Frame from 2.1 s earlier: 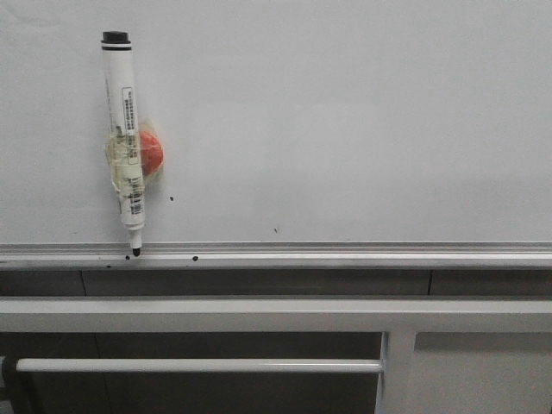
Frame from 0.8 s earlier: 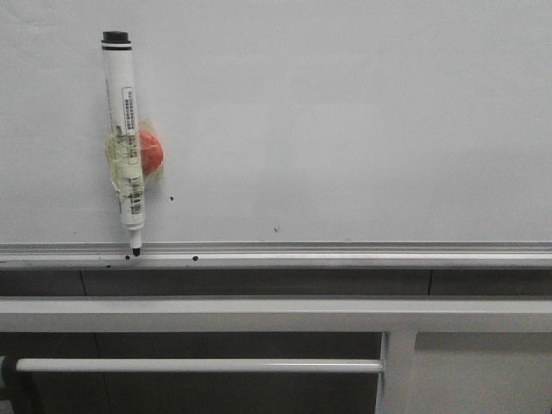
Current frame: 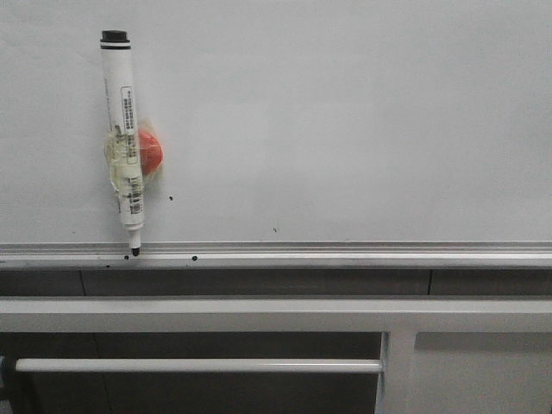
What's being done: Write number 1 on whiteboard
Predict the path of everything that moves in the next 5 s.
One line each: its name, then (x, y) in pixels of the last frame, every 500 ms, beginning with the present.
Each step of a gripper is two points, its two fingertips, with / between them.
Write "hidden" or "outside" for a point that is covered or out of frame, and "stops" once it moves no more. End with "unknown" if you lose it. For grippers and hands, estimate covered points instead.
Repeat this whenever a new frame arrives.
white marker with taped red magnet: (128, 140) (128, 140) (128, 140) (128, 140) (128, 140) (128, 140) (128, 140) (129, 139) (148, 139) (230, 134) (295, 125)
left gripper: outside outside outside (20, 51)/(15, 45) (105, 160)/(99, 153) (126, 221)/(113, 214) (160, 259)/(130, 253) (184, 228)/(150, 223) (184, 234)/(166, 227) (234, 239)/(213, 223) (258, 230)/(237, 205)

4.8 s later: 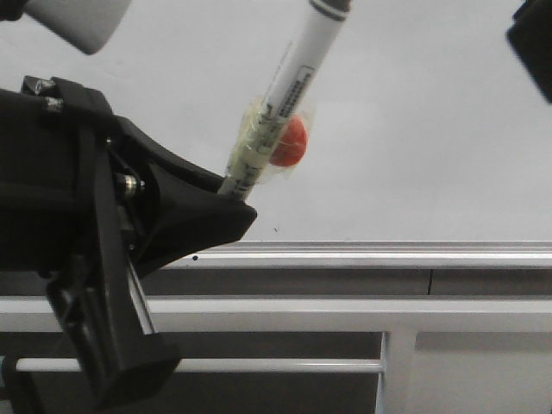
white marker with taped red magnet: (279, 113) (317, 142) (324, 131) (323, 135) (378, 107) (472, 48) (548, 2) (550, 4) (550, 3) (541, 0) (519, 60)
left gripper: (252, 217)/(231, 195) (267, 250)/(247, 219) (276, 234)/(255, 203) (297, 227)/(260, 162) (236, 173)/(199, 106) (116, 85)/(96, 49) (21, 14)/(14, 3) outside outside outside outside
right gripper: (524, 62)/(519, 22) (347, 86)/(359, 76) (334, 103)/(345, 96) (328, 120)/(338, 113) outside outside outside outside outside outside (540, 85)/(543, 71)

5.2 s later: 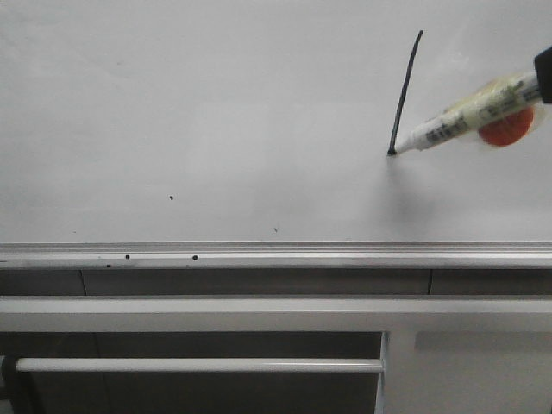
white marker with taped red magnet: (509, 99) (456, 110) (404, 121) (360, 121) (327, 103) (304, 86) (302, 73) (295, 53) (194, 41) (182, 78) (170, 116)
left gripper: outside outside outside (190, 209)/(149, 124) (278, 184)/(231, 112) (280, 187)/(236, 115) (272, 169)/(240, 131) (270, 151)/(238, 117) (202, 145)/(174, 129) (197, 175)/(169, 164) (191, 205)/(164, 198)
right gripper: (540, 85)/(543, 71) (481, 87)/(487, 77) (423, 90)/(431, 83) (372, 85)/(382, 80) (334, 69)/(347, 66) (314, 43)/(333, 45) (313, 34)/(335, 36) (289, 0)/(362, 3) outside outside outside

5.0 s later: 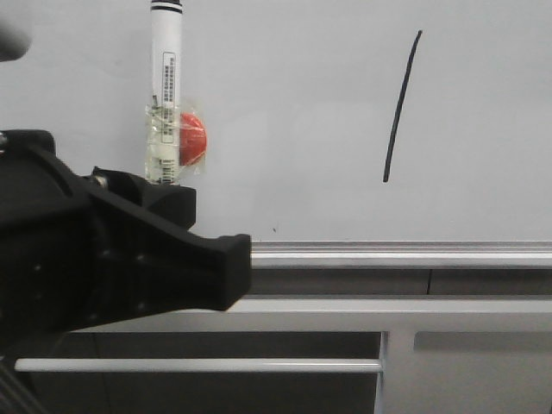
white marker with taped red magnet: (170, 116) (156, 84) (151, 78) (161, 86) stops
left gripper: (191, 205)/(164, 198) (185, 170)/(159, 164) (186, 159)/(160, 154) (200, 159)/(152, 152) (136, 165)/(92, 159) outside outside outside outside outside outside

